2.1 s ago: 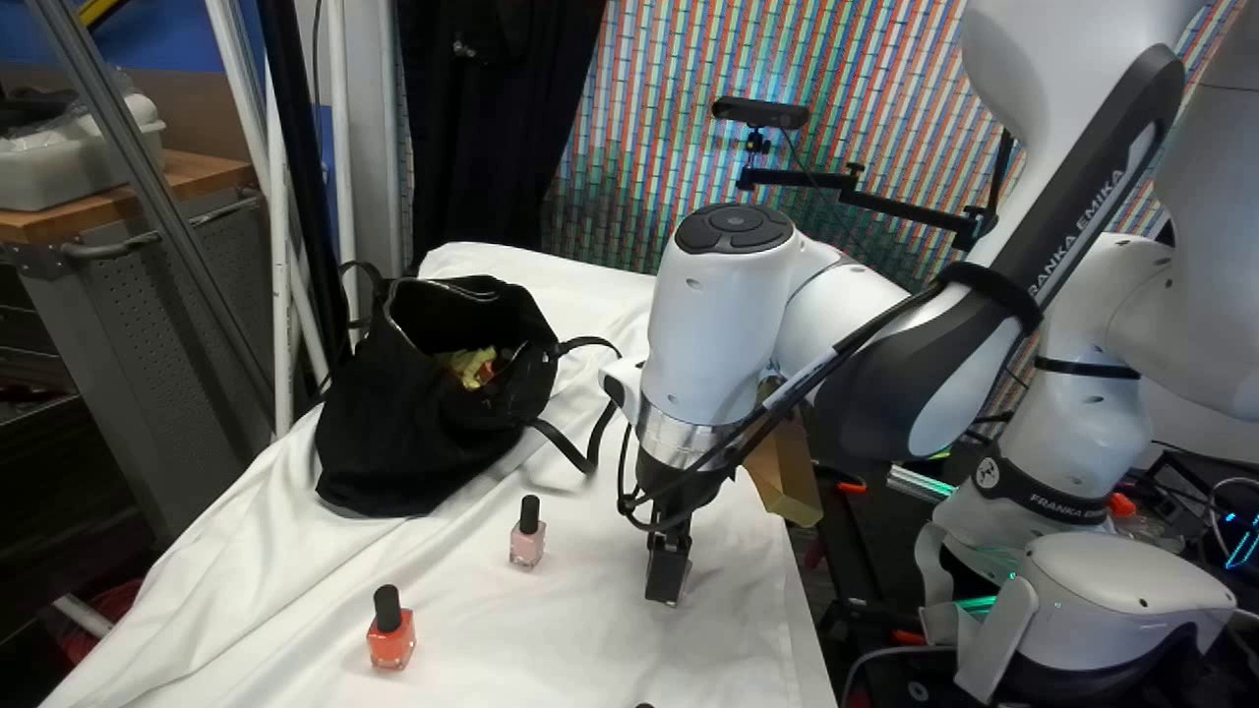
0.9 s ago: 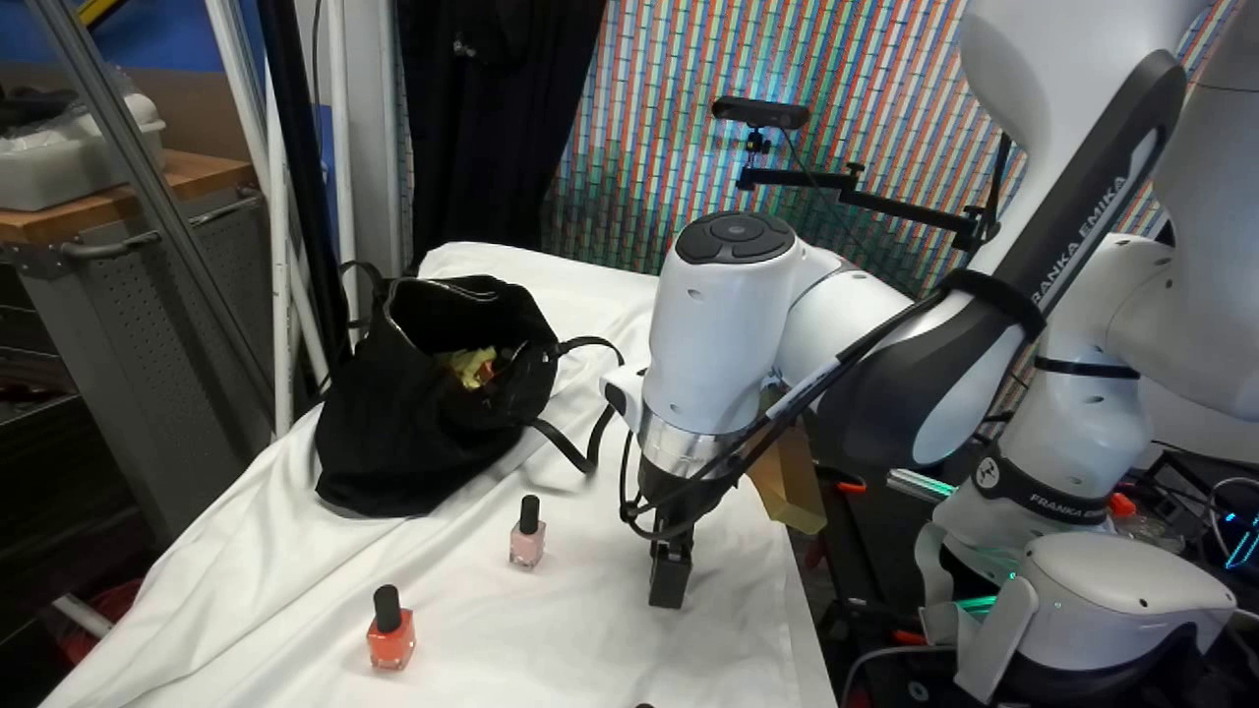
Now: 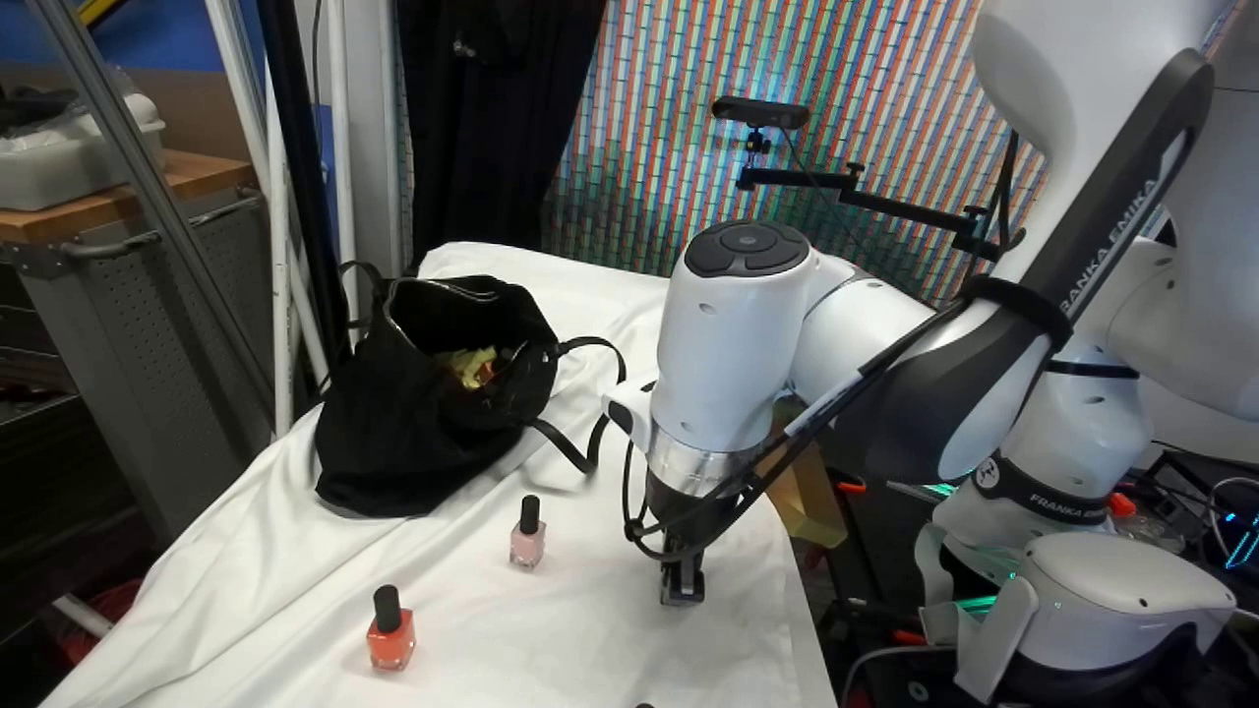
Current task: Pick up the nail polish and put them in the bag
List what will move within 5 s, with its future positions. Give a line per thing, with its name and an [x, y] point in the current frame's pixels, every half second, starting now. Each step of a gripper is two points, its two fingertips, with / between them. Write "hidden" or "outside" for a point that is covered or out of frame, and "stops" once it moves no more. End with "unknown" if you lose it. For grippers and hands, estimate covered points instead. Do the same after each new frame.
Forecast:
pale nail polish bottle with dark cap: [681, 576] [645, 510] [609, 443] [569, 377] [511, 315] [488, 317] hidden hidden hidden hidden hidden
gripper: [669, 567]/[670, 602] [669, 529]/[673, 563] [618, 449]/[619, 480] [554, 363]/[552, 392] [508, 299]/[502, 326] [486, 290]/[473, 326] [491, 283]/[470, 338] [537, 309]/[520, 365] [585, 348]/[577, 410] [616, 418]/[620, 492] [628, 468]/[638, 552]

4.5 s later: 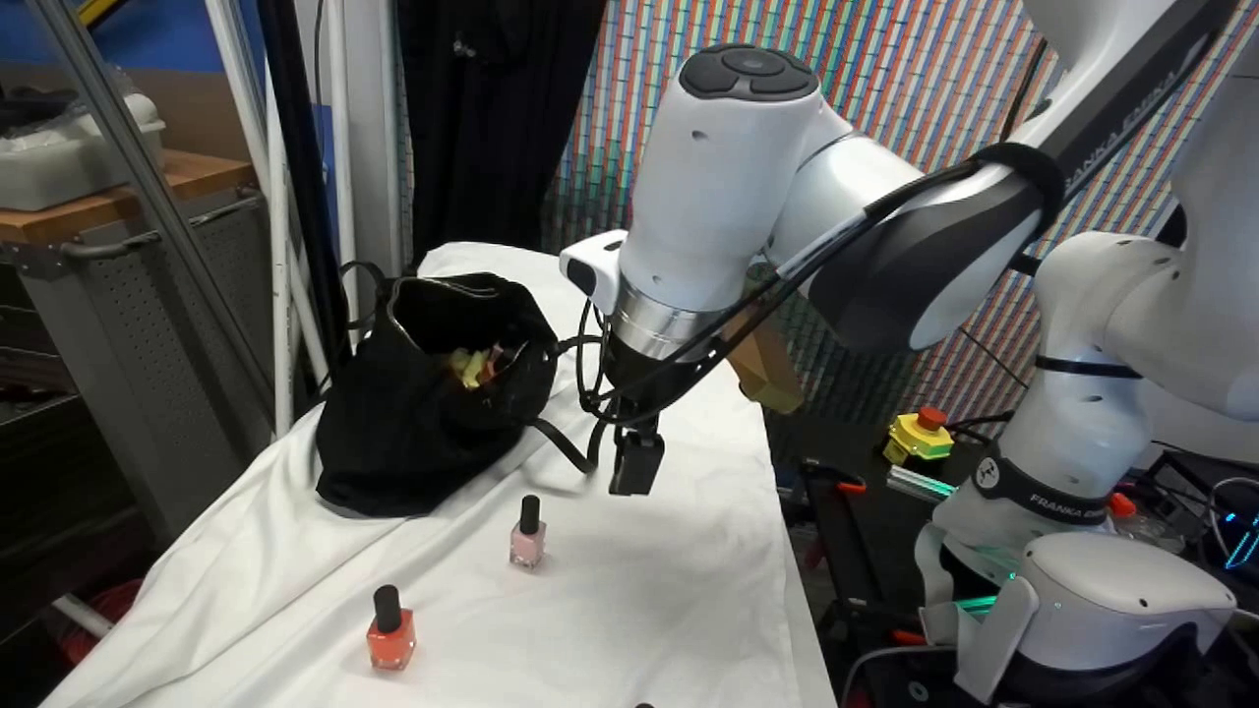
gripper: [615, 413]/[617, 486] [628, 466]/[638, 550] [602, 491]/[606, 577] [560, 494]/[553, 577] [543, 491]/[530, 569] [540, 502]/[528, 579] [538, 511]/[526, 586] [532, 512]/[522, 587] [535, 522]/[528, 581] [534, 536]/[531, 569] [542, 526]/[540, 558]

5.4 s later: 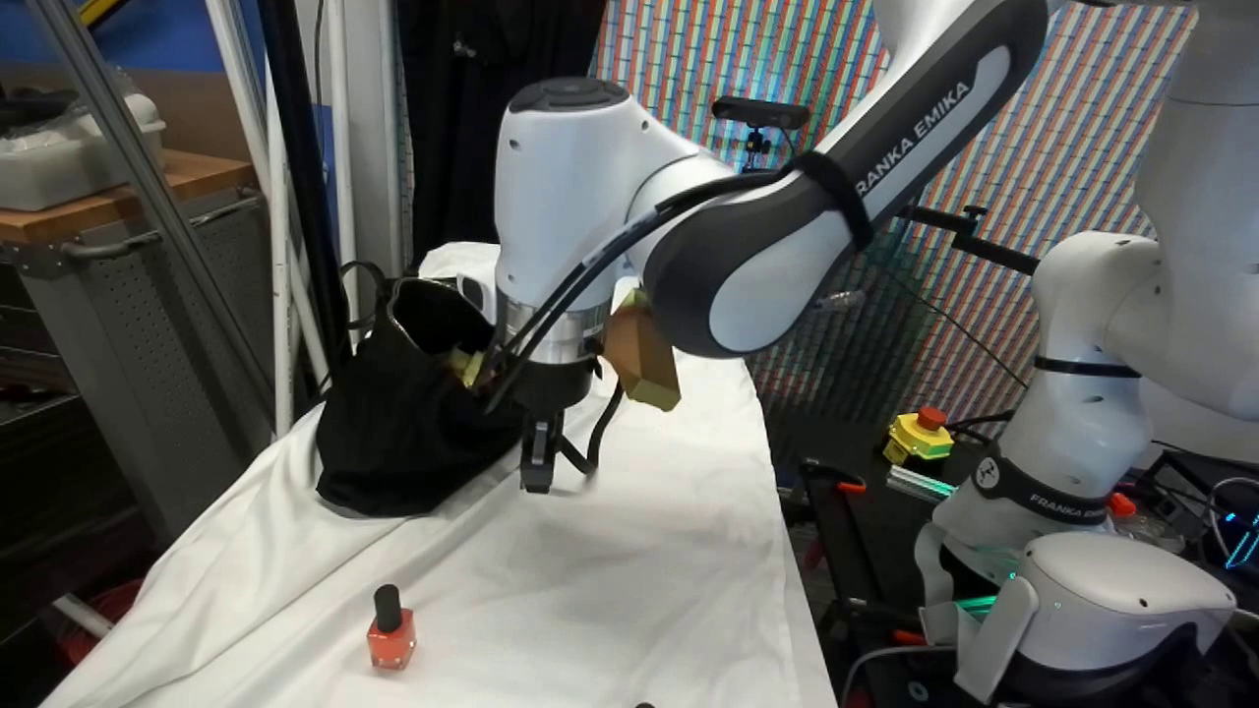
light pink nail polish bottle: [537, 460] [520, 373] [476, 330] hidden hidden hidden hidden hidden hidden hidden hidden
gripper: [540, 462]/[537, 491] [529, 360]/[522, 385] [482, 326]/[471, 348] [461, 332]/[443, 362] [474, 315]/[446, 368] [528, 311]/[504, 367] [588, 333]/[575, 396] [617, 390]/[617, 467] [623, 466]/[635, 561] [572, 509]/[582, 615] [500, 519]/[502, 624]

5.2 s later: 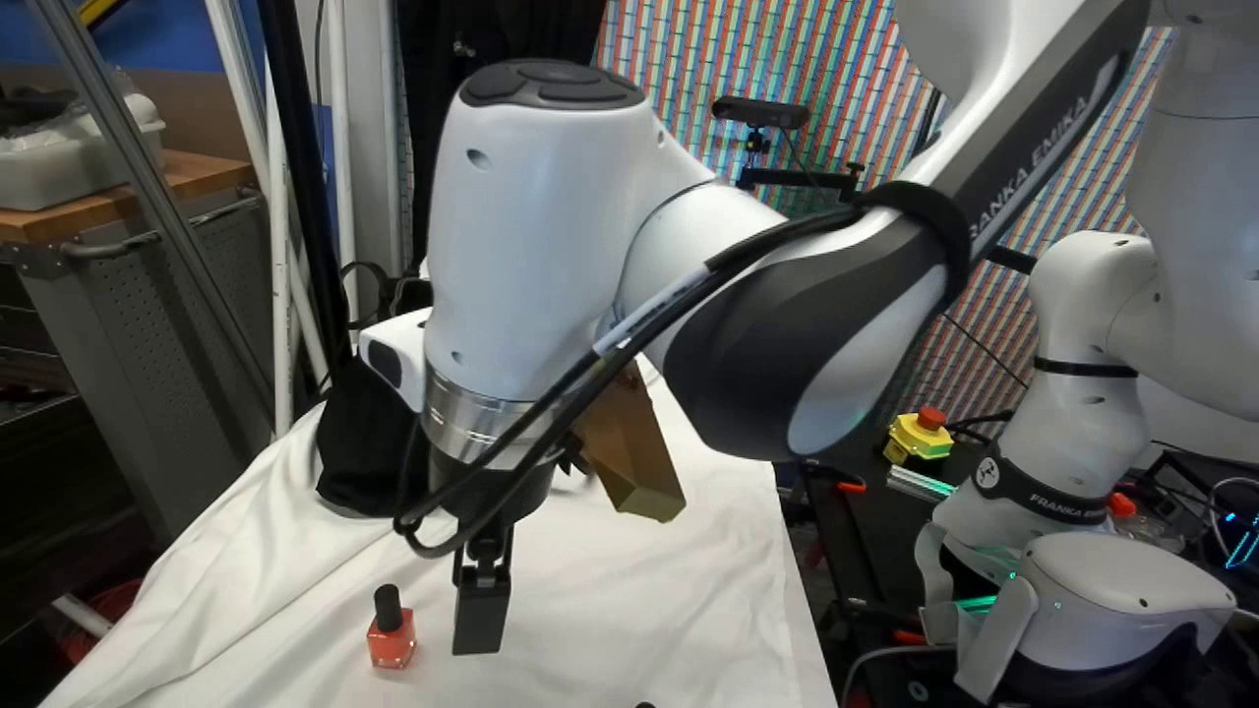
coral red nail polish bottle: [391, 631] [391, 631] [391, 631] [391, 631] [391, 631] [391, 631] [392, 634] [390, 632] [378, 602] [369, 529] [391, 399]
gripper: [475, 531]/[471, 637] [425, 577]/[410, 686] [398, 577]/[375, 681] [393, 582]/[369, 682] [396, 580]/[379, 682] [418, 582]/[414, 684] [413, 593]/[414, 684] [406, 614]/[405, 657] [396, 599]/[395, 641] [378, 524]/[376, 565] [406, 400]/[400, 432]

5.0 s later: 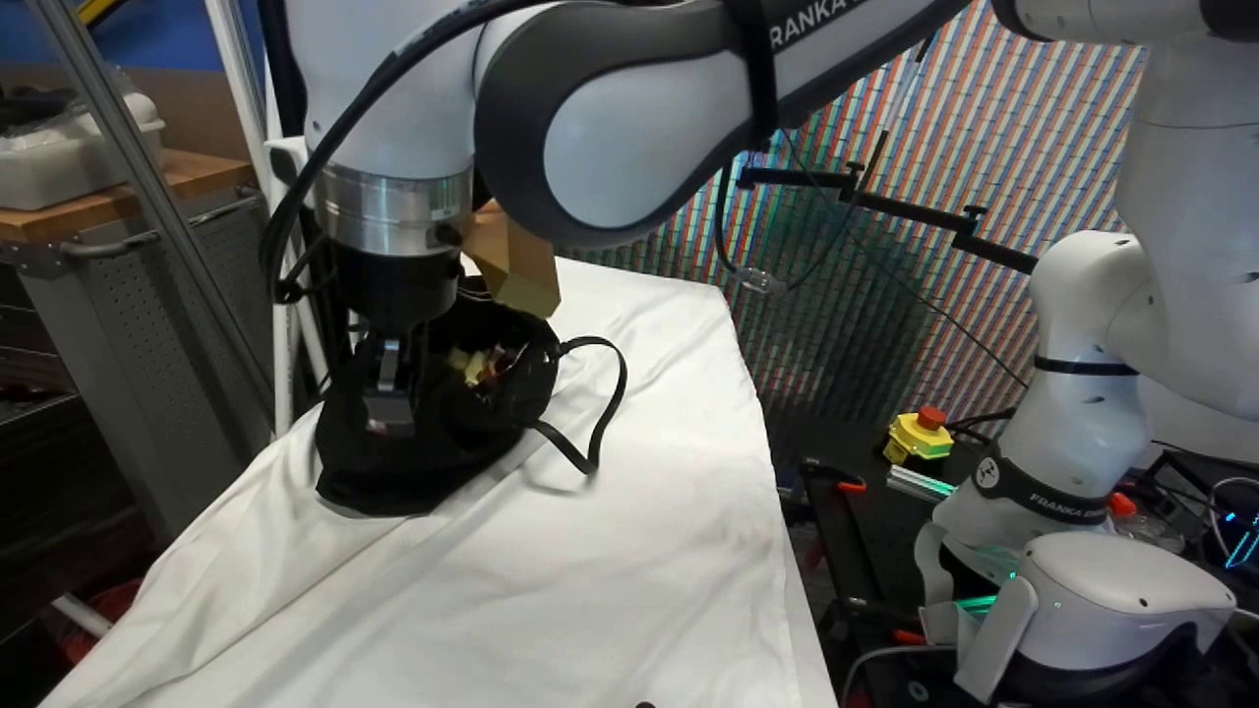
coral red nail polish bottle: [391, 399] [419, 311] [444, 305] [465, 366] stops
gripper: [406, 400]/[400, 432] [437, 312]/[428, 335] [458, 288]/[447, 307] [471, 276]/[448, 315] [481, 273]/[457, 318] [529, 285]/[508, 334] [593, 325]/[581, 381] [631, 385]/[631, 454] [652, 447]/[668, 528] [682, 522]/[720, 615] [691, 581]/[748, 685]

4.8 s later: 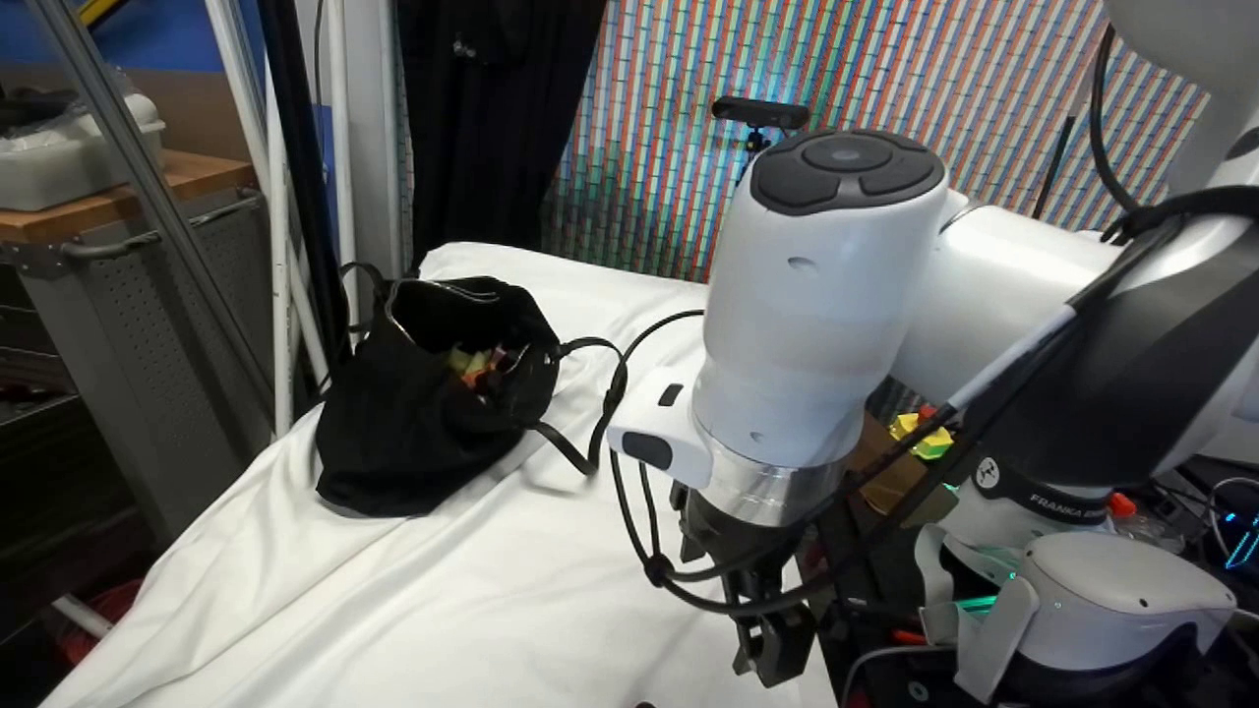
gripper: [691, 558]/[742, 658] [686, 615]/outside [661, 649]/outside [638, 678]/outside [622, 688]/outside [617, 694]/outside [618, 693]/outside [608, 690]/outside [604, 690]/outside outside outside

